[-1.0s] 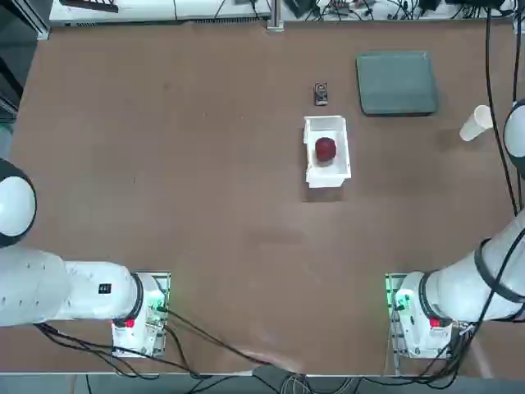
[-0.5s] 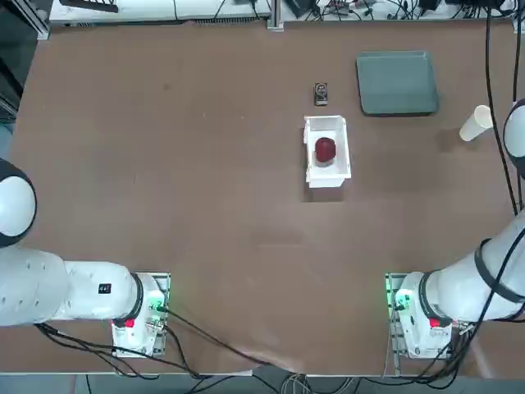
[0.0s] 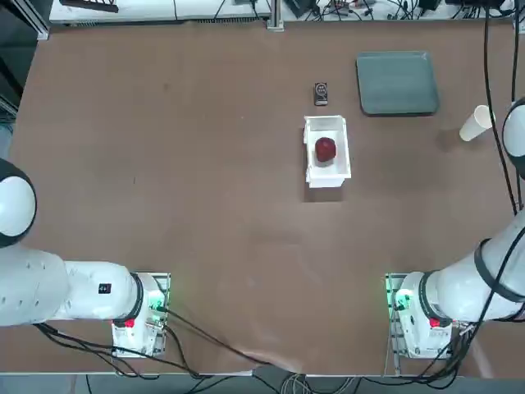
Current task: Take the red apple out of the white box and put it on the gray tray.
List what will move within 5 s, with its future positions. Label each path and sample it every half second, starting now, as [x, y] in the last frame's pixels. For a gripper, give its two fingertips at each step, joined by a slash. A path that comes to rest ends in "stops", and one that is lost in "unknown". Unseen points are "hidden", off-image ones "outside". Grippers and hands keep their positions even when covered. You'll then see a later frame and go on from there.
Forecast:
right gripper: outside outside [370, 35]/[389, 53] [361, 48]/[372, 71] [342, 73]/[347, 100] [330, 101]/[334, 127] [329, 118]/[333, 144] [329, 127]/[333, 152] [328, 130]/[331, 154] [326, 134]/[331, 155] [326, 140]/[330, 158]

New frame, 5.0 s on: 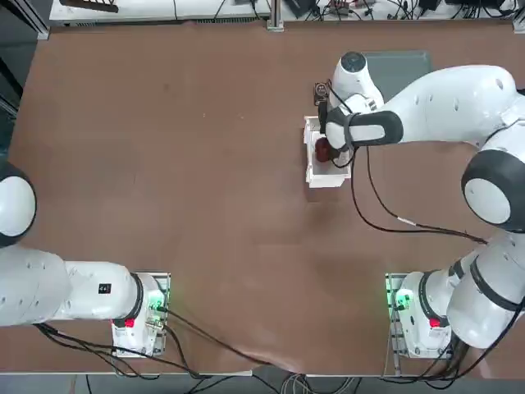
red apple: [326, 149] [325, 146] [325, 142] [332, 132] [362, 104] [391, 77] [401, 76] [405, 84] [405, 78] [399, 73] [384, 69]
right gripper: [326, 140]/[330, 158] [325, 136]/[329, 155] [324, 132]/[329, 151] [330, 122]/[337, 141] [357, 95]/[369, 110] [384, 68]/[401, 79] [393, 68]/[412, 76] [396, 78]/[416, 82] [396, 71]/[417, 76] [396, 61]/[416, 68] [413, 42]/[433, 45]

